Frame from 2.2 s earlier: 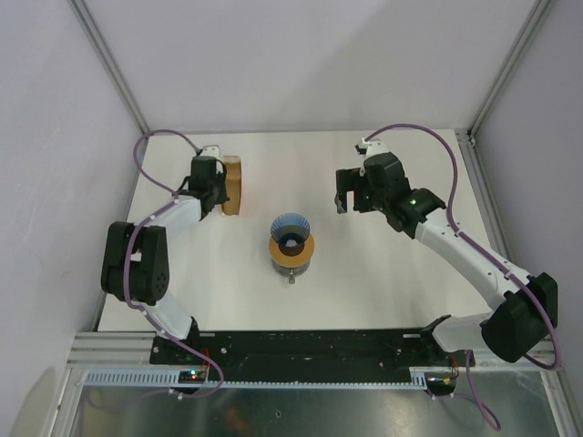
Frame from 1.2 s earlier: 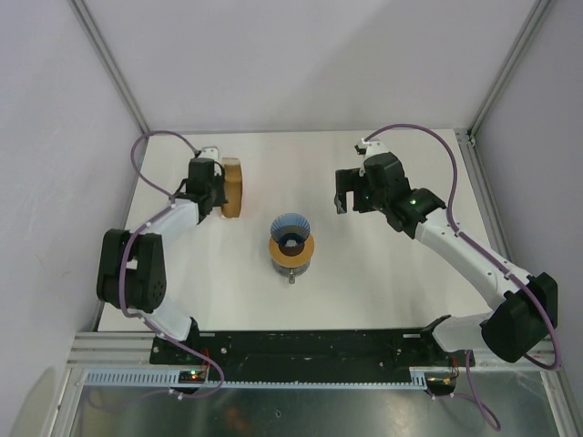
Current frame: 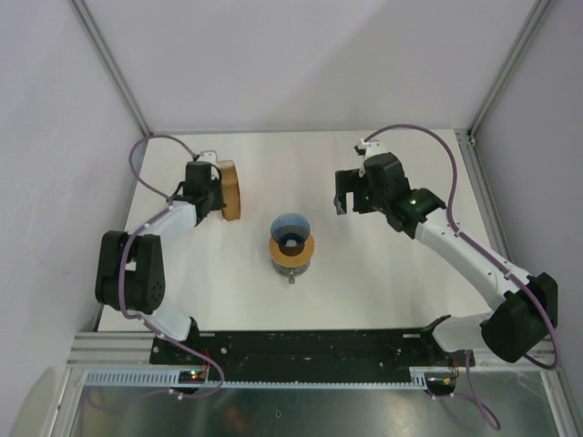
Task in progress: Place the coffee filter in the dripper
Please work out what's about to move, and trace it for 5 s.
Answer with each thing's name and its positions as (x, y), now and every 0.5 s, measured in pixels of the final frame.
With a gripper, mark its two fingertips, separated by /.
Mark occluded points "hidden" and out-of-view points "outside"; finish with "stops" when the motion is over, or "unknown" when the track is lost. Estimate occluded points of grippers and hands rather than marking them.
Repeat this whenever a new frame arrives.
robot's left gripper: (218, 200)/(218, 200) (218, 201)/(218, 201) (218, 202)/(218, 202) (219, 206)/(219, 206) (221, 208)/(221, 208) (221, 208)/(223, 208) (221, 207)/(221, 207) (223, 208)/(224, 208) (225, 208)/(225, 208) (212, 181)/(231, 186) (209, 165)/(225, 173)

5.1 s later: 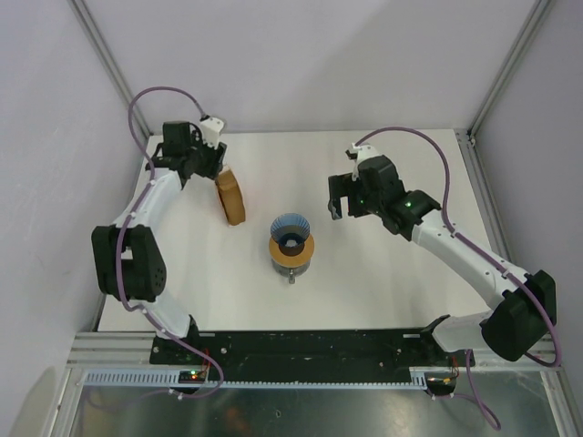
orange coffee filter box: (230, 196) (230, 196) (230, 196) (244, 193) (275, 185) (308, 168) (334, 174) (342, 204) (350, 235) (355, 255) (354, 256)
robot's left gripper: (208, 161)/(221, 168) (212, 163)/(221, 168) (218, 167)/(219, 168) (228, 171)/(228, 171) (264, 170)/(264, 170) (293, 141)/(293, 141) (329, 151)/(329, 151) (371, 186)/(371, 186) (360, 220)/(360, 220) (354, 226)/(354, 226) (352, 227)/(352, 227)
robot's right gripper: (330, 206)/(360, 199) (331, 209)/(361, 202) (331, 209)/(361, 202) (328, 205)/(358, 198) (332, 195)/(361, 184) (336, 197)/(364, 182) (335, 224)/(351, 203) (348, 258)/(362, 246) (347, 261)/(359, 254) (347, 270)/(354, 266) (346, 272)/(350, 270)

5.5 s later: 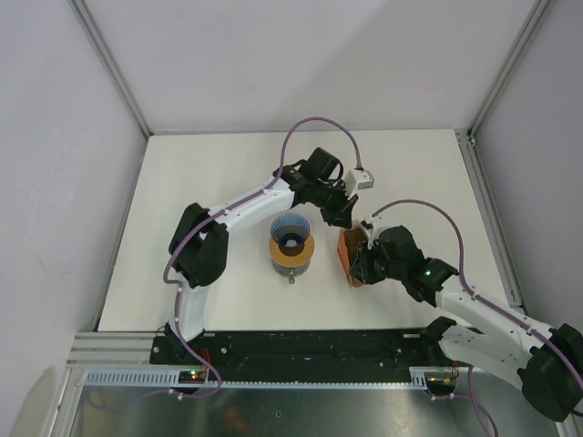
orange coffee filter box: (353, 257) (353, 257) (354, 258) (354, 258) (353, 257) (350, 249) (345, 222) (326, 199) (297, 190) (283, 190) (283, 190)
brown paper coffee filter: hidden hidden hidden hidden (353, 255) (353, 249) (368, 236) (382, 221) (377, 210) (373, 208) (366, 202)
robot's left gripper: (351, 228)/(351, 228) (351, 229)/(351, 229) (351, 229)/(351, 229) (351, 229)/(351, 229) (351, 229)/(351, 229) (347, 222)/(347, 222) (339, 198)/(339, 198) (318, 175)/(318, 175) (278, 170)/(278, 170) (263, 171)/(268, 172) (254, 158)/(270, 163)
robot's right gripper: (349, 272)/(352, 271) (349, 271)/(351, 270) (352, 269)/(354, 268) (354, 268)/(356, 268) (350, 268)/(351, 268) (353, 263)/(353, 263) (365, 250)/(365, 250) (380, 231)/(380, 231) (377, 217)/(377, 217) (373, 216)/(373, 216) (368, 212)/(368, 212)

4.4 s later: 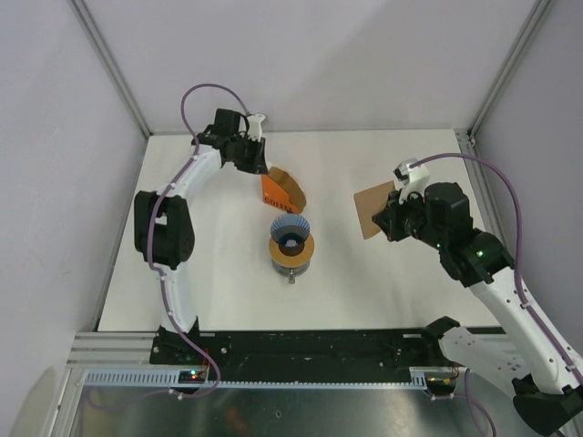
brown paper coffee filter: (374, 208) (365, 204) (370, 190) (371, 167) (363, 162) (354, 163) (350, 170) (352, 172) (352, 173) hidden (322, 189)
robot's left gripper: (264, 171)/(267, 172) (256, 159)/(271, 164) (250, 156)/(272, 164) (265, 142)/(289, 157) (308, 145)/(326, 178) (332, 162)/(341, 192) (335, 158)/(344, 189) (341, 160)/(347, 182) (342, 170)/(342, 171) (330, 168)/(330, 168) (309, 176)/(309, 176)
robot's right gripper: (374, 217)/(374, 217) (368, 212)/(368, 212) (367, 196)/(367, 196) (368, 169)/(368, 169) (359, 160)/(359, 160) (351, 162)/(351, 162) (347, 167)/(347, 167) (350, 167)/(350, 167) (347, 167)/(347, 168) (353, 169)/(362, 173) (335, 240)/(344, 204)

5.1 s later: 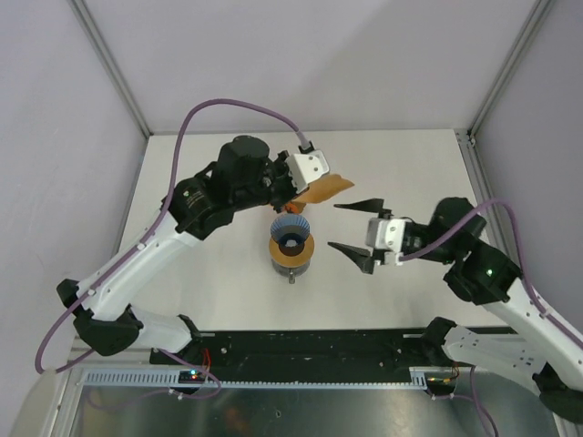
brown paper coffee filter: (322, 189) (312, 209) (311, 212) (307, 211) (304, 215) (301, 213) (296, 210) (291, 220) (291, 230) stops
robot's left gripper: (307, 184)/(307, 184) (303, 205)/(303, 205) (305, 208)/(305, 208) (302, 197)/(302, 197) (307, 203)/(307, 203) (299, 197)/(299, 197) (281, 179)/(290, 192) (255, 151)/(280, 176) (257, 168)/(279, 191) (262, 178)/(282, 199) (265, 193)/(280, 210)
robot's right gripper: (327, 241)/(332, 206) (314, 239)/(312, 211) (312, 237)/(310, 220) (311, 240)/(310, 237) (314, 238)/(311, 218) (309, 232)/(309, 229) (302, 234)/(302, 234) (294, 239)/(294, 239) (291, 242)/(289, 235) (287, 250)/(282, 230) (282, 220)/(289, 195)

